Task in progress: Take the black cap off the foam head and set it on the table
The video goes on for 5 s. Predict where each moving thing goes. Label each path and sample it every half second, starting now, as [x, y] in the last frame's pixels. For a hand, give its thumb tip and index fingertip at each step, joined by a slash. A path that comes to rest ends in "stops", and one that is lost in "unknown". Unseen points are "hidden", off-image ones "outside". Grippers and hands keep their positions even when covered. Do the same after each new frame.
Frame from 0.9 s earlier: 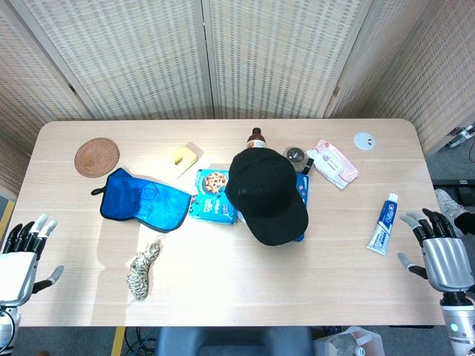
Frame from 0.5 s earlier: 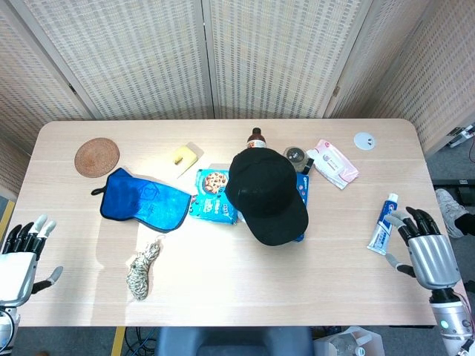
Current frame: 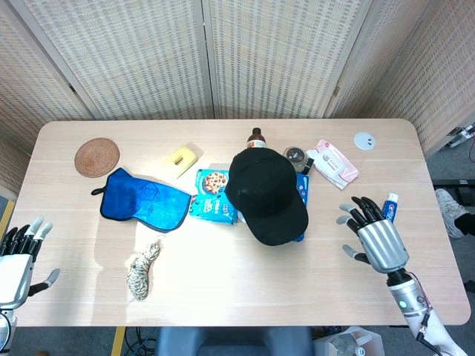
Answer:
black cap: [266, 195] [266, 195] [266, 195] [265, 194] [264, 193] [263, 189] [259, 182] [253, 171] [248, 154] [254, 126] [291, 105]
right robot hand: [344, 247]/[338, 222] [314, 239]/[308, 219] [299, 235]/[293, 218] [297, 234]/[291, 218] [297, 230]/[292, 217] [295, 221]/[290, 209] [287, 206]/[283, 195] [281, 188]/[274, 178] [275, 166]/[270, 157] [283, 136]/[281, 128] [322, 122]/[321, 111]

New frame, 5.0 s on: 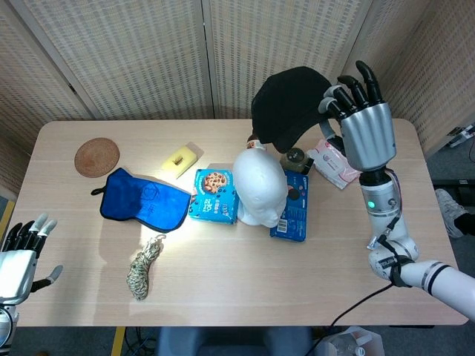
black cap: [291, 105] [324, 124] [318, 132] [299, 125] [309, 133] [324, 152] [331, 165] [337, 175] [332, 182] [329, 187] [331, 191]
left robot hand: [61, 266]/[56, 221] [63, 268]/[58, 222] [61, 270]/[56, 225] [63, 271]/[59, 225] [67, 274]/[64, 228] [69, 274]/[66, 229] [70, 275]/[68, 230] [70, 276]/[68, 230] [71, 276]/[69, 230] [71, 275]/[69, 230] [68, 271]/[65, 225]
right robot hand: [322, 122]/[321, 111] [348, 133]/[349, 126] [338, 133]/[338, 128] [323, 129]/[322, 122] [330, 139]/[330, 132] [340, 164]/[339, 157] [353, 192]/[352, 183] [361, 213]/[356, 190] [352, 226]/[348, 187] [346, 233]/[343, 187] [360, 227]/[360, 181]

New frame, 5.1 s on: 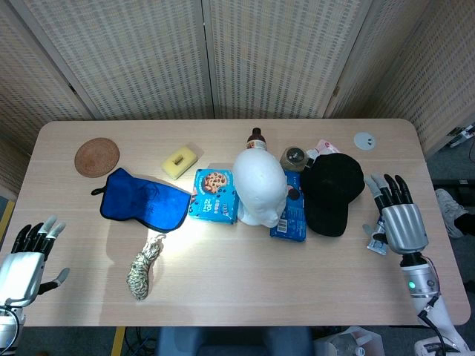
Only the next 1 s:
right robot hand: [364, 225]/[367, 179] [408, 243]/[420, 191] [407, 254]/[416, 202]

